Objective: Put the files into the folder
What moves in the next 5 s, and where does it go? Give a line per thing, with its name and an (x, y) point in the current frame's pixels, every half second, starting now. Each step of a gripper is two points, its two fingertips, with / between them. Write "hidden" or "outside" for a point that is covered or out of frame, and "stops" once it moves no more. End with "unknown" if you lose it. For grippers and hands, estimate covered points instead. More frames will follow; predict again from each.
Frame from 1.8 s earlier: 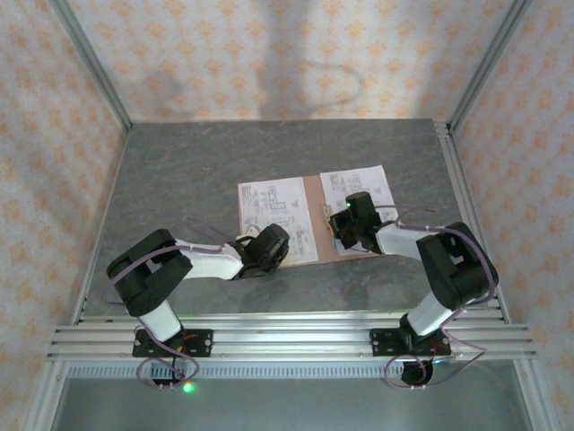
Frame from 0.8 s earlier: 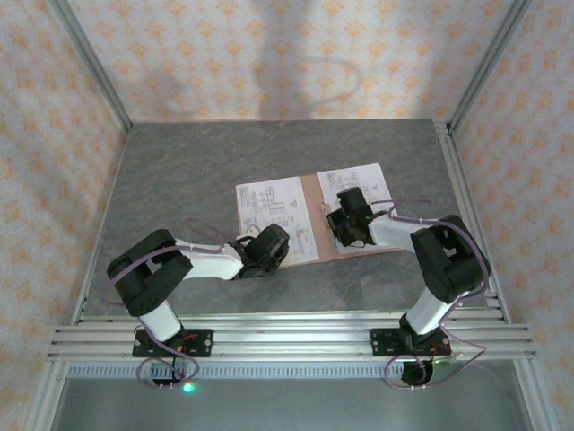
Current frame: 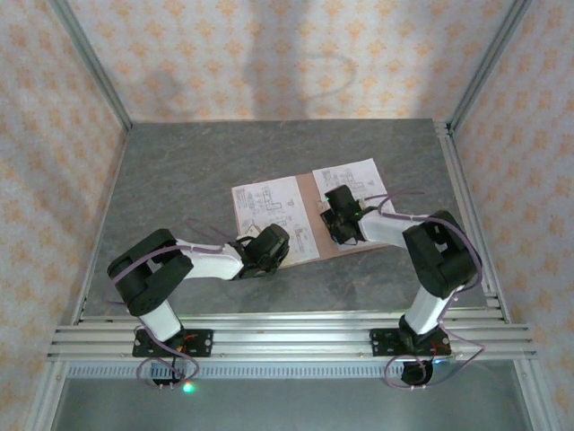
single printed drawing sheet: (274, 223) (273, 224) (273, 224) (272, 223) (272, 223) (272, 223) (272, 220) (275, 208) (272, 211) (270, 213) (268, 214)
robot's left gripper: (283, 251)/(283, 250) (283, 251)/(284, 250) (285, 250)/(285, 249) (285, 250)/(286, 249) (285, 249)/(285, 249) (283, 250)/(284, 250) (281, 248)/(282, 247) (274, 235)/(274, 235) (264, 241)/(275, 234) (227, 258)/(241, 249) (225, 259)/(239, 251)
robot's right gripper: (332, 227)/(332, 227) (330, 225)/(330, 225) (330, 224)/(330, 224) (328, 219)/(328, 220) (324, 210)/(334, 218) (325, 226)/(328, 228) (323, 236)/(323, 236) (316, 236)/(316, 236) (310, 232)/(315, 234) (314, 251)/(314, 251) (315, 251)/(315, 251)

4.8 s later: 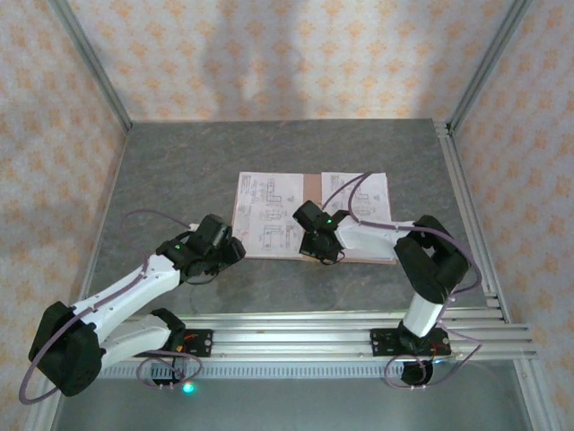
pink folder: (313, 216) (312, 215) (311, 214) (311, 214) (311, 213) (310, 213) (310, 212) (310, 211) (306, 211) (283, 207) (278, 199)
single printed drawing sheet: (268, 215) (268, 212) (268, 211) (268, 211) (268, 211) (267, 212) (267, 209) (268, 205) (264, 202) (242, 193) hidden
stack of printed drawing sheets: (357, 215) (356, 214) (356, 214) (356, 214) (355, 213) (354, 212) (354, 211) (354, 211) (347, 213) (314, 208) (295, 203)
robot's left gripper: (225, 259)/(239, 251) (223, 262)/(238, 253) (212, 249)/(231, 238) (222, 224)/(241, 218) (224, 234)/(243, 229) (227, 238)/(247, 233) (230, 234)/(250, 229) (238, 228)/(255, 223) (248, 222)/(248, 221) (216, 219)/(216, 219) (256, 197)/(267, 199)
robot's right gripper: (315, 252)/(315, 252) (313, 249)/(313, 249) (313, 249)/(313, 249) (313, 249)/(313, 249) (313, 249)/(313, 249) (313, 249)/(313, 249) (314, 248)/(314, 248) (314, 248)/(314, 248) (308, 245)/(314, 247) (314, 211)/(326, 217) (333, 222)/(345, 228)

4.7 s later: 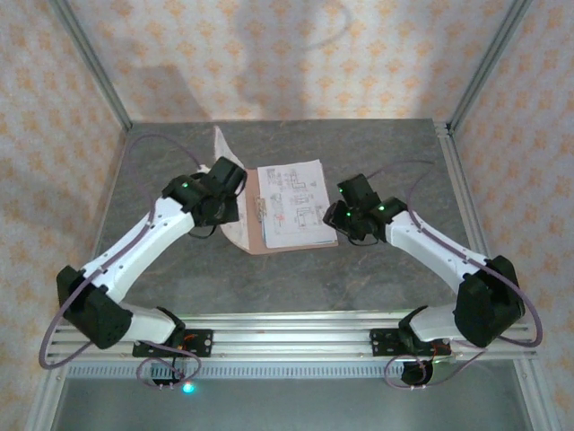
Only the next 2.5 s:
pink folder: (268, 205) (285, 196) (289, 202) stops
robot's left gripper: (220, 212)/(220, 212) (280, 205)/(302, 209) (278, 205)/(312, 202) (176, 204)/(212, 202) (163, 209)/(195, 204) (165, 207)/(197, 201)
robot's right gripper: (329, 219)/(341, 226) (341, 220)/(353, 227) (362, 205)/(392, 221) (395, 205)/(429, 217) (400, 204)/(431, 216) (396, 202)/(425, 213)

